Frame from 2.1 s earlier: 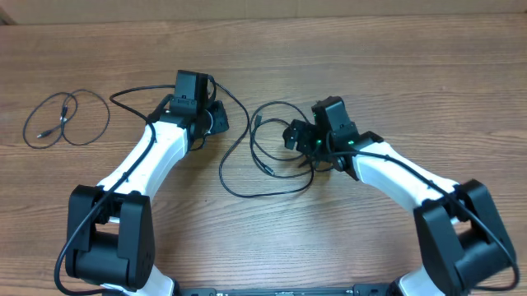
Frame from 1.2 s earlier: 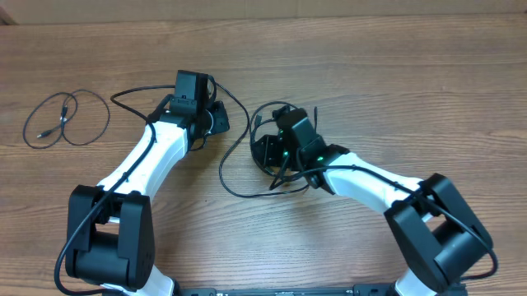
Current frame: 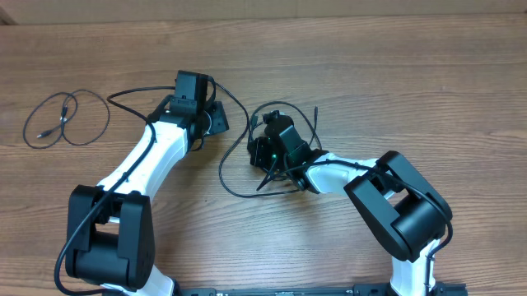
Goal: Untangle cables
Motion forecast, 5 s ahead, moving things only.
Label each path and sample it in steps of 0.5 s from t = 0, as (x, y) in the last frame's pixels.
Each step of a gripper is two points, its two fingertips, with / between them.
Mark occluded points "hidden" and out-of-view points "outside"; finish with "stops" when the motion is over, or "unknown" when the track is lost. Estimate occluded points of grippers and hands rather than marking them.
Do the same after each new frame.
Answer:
robot's left gripper: (203, 123)/(223, 117) (201, 124)/(228, 116) (201, 125)/(229, 116) (200, 125)/(229, 116) (200, 125)/(230, 115) (200, 125)/(230, 115) (216, 120)/(216, 120) (235, 123)/(235, 123) (244, 127)/(253, 125) (247, 134)/(253, 133) (240, 139)/(249, 138)
robot's right gripper: (252, 148)/(252, 148) (248, 144)/(248, 144) (249, 168)/(249, 168) (236, 161)/(236, 161) (243, 165)/(247, 164) (249, 159)/(274, 156) (251, 155)/(283, 152) (262, 152)/(294, 152) (326, 123)/(360, 135) (327, 118)/(361, 130) (327, 117)/(361, 129)

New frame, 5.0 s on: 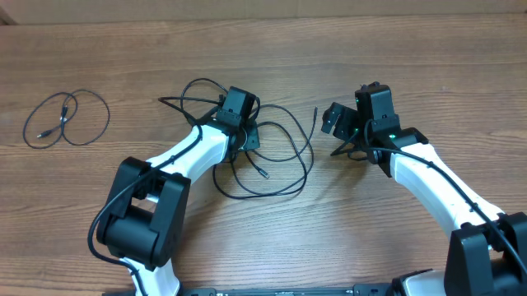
robot's left gripper: (240, 139)/(249, 138) (244, 136)/(248, 135) (241, 135)/(248, 133) (243, 135)/(243, 134) (245, 137)/(248, 136) (247, 152)/(253, 151) (246, 150)/(254, 147) (241, 136)/(250, 133) (240, 133)/(248, 131) (242, 131)/(247, 130) (246, 131)/(249, 131)

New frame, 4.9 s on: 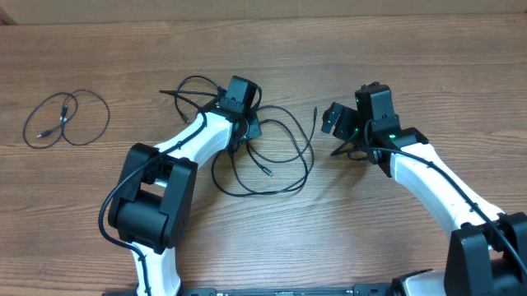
short black cable: (276, 148) (279, 149) (279, 148) (281, 149) (281, 150) (274, 145) (262, 130) (260, 137) (248, 152) (236, 167) (232, 174)
robot's left gripper: (245, 130)/(247, 130) (251, 130)/(257, 129) (254, 121)/(266, 119) (262, 123)/(264, 123) (270, 125)/(270, 125) (248, 106)/(249, 106) (233, 85)/(233, 85) (226, 101)/(226, 101) (191, 136)/(191, 136) (183, 153)/(183, 153) (186, 174)/(187, 174)

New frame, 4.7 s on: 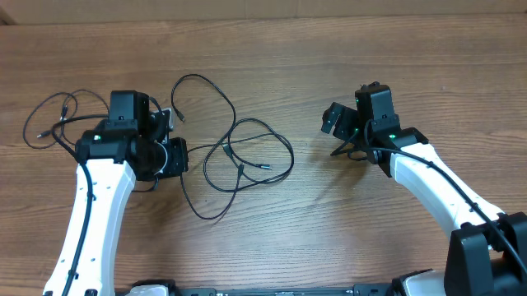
robot's left gripper: (184, 163)/(184, 163) (187, 179)/(188, 179) (188, 181)/(189, 181) (178, 179)/(191, 176) (199, 154)/(211, 150) (215, 168)/(225, 163) (222, 179)/(233, 174) (229, 177)/(237, 173) (238, 181)/(238, 181) (230, 153)/(230, 153) (227, 162)/(233, 160)

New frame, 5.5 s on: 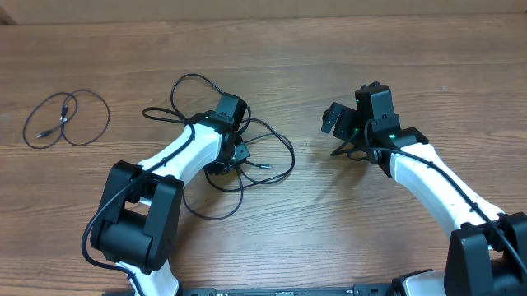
long black cable: (236, 138) (236, 138) (236, 140) (233, 138) (227, 132) (224, 131) (228, 136) (234, 143) (239, 149) (240, 142) (234, 139)
short black cable: (233, 173) (234, 174) (235, 177) (235, 166) (241, 134) (246, 124) (248, 135) (251, 148) (250, 157) (249, 153) (237, 150)
robot's left gripper: (225, 165)/(236, 160) (235, 169)/(236, 168) (236, 172)/(236, 172) (240, 155)/(240, 155) (236, 111)/(236, 111) (222, 101)/(222, 101) (221, 113)/(221, 113) (237, 127)/(238, 127) (243, 142)/(244, 142) (244, 135)/(244, 135) (222, 127)/(223, 127)

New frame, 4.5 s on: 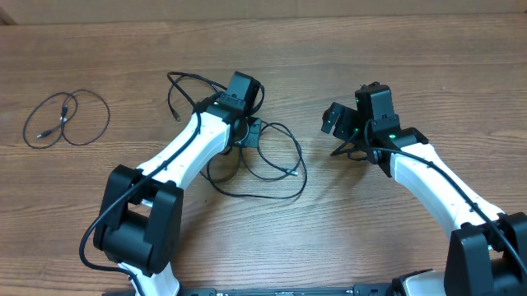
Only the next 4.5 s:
short black cable: (249, 153) (237, 150) (230, 148) (230, 148) (230, 148) (236, 149) (240, 150) (240, 150) (238, 152) (236, 153)
robot's left gripper: (244, 135)/(244, 135) (222, 127)/(223, 127) (218, 132)/(234, 132) (221, 147)/(235, 146) (225, 153)/(236, 151) (232, 159)/(244, 155) (235, 161)/(245, 158) (232, 168)/(246, 167) (237, 167)/(242, 167) (233, 169)/(234, 170)

